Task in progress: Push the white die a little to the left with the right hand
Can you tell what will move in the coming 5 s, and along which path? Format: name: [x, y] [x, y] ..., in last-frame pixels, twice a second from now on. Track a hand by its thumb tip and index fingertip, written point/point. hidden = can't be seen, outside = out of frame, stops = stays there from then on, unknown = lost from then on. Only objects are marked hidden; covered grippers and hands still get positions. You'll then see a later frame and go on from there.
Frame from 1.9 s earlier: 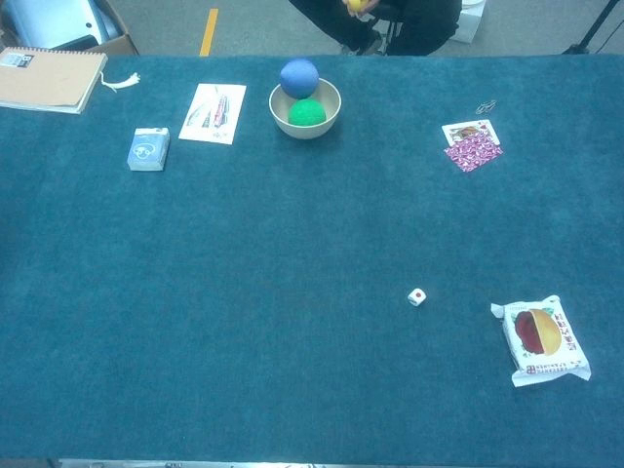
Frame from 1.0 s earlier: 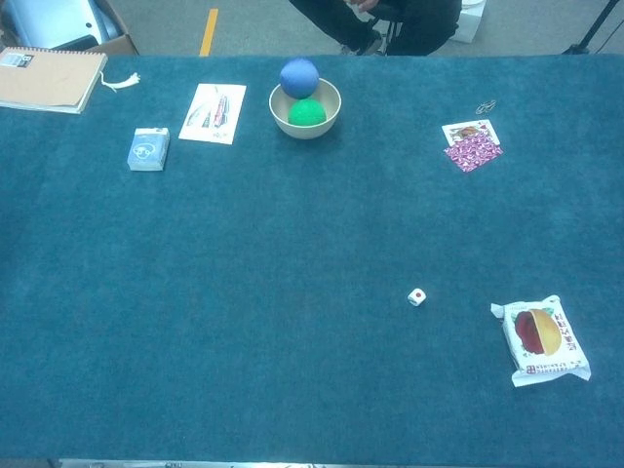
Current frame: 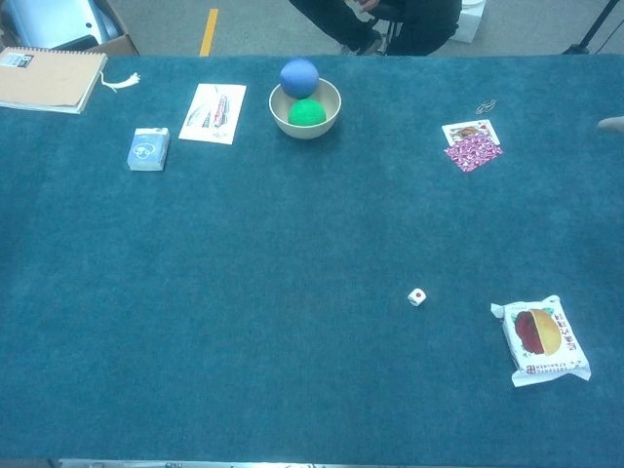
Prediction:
right robot hand: [622, 162]/[599, 125] [616, 191]/[565, 150] [584, 215]/[532, 178] [549, 245]/[498, 211] [508, 273]/[460, 244] [465, 292]/[416, 266] [459, 300]/[409, 276] [467, 302]/[421, 284] [472, 301]/[429, 288] [469, 303]/[426, 291] [465, 306]/[423, 293]

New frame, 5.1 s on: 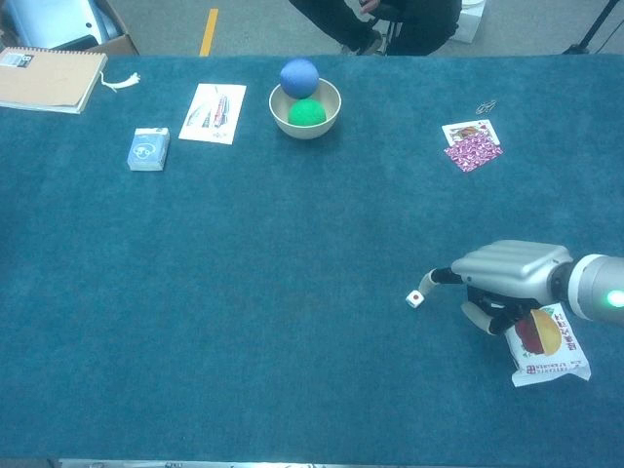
white die: [415, 299] [406, 305] [405, 313] [403, 313] [403, 313] [403, 313] [402, 314] [399, 318] [393, 327] stops
right robot hand: [464, 306]/[422, 293] [454, 310]/[410, 298] [446, 318]/[399, 306] [460, 307]/[415, 294] [460, 311]/[416, 299] [457, 313]/[412, 302] [454, 316]/[408, 305] [449, 321]/[403, 311] [441, 331]/[394, 321] [447, 334]/[398, 324] [468, 269]/[419, 249]

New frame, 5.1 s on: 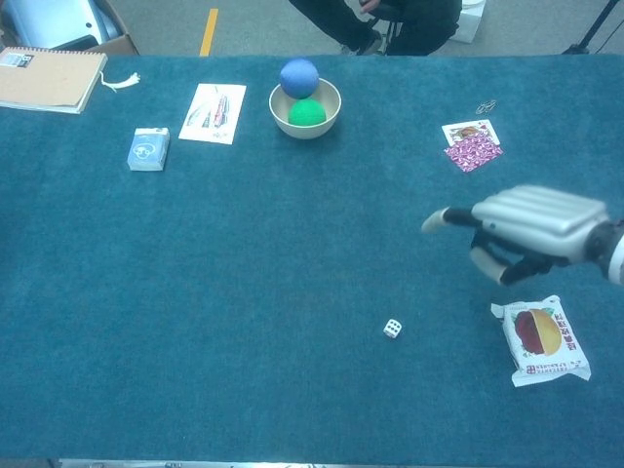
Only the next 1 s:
right robot hand: [473, 253]/[424, 230] [571, 185]/[533, 169] outside

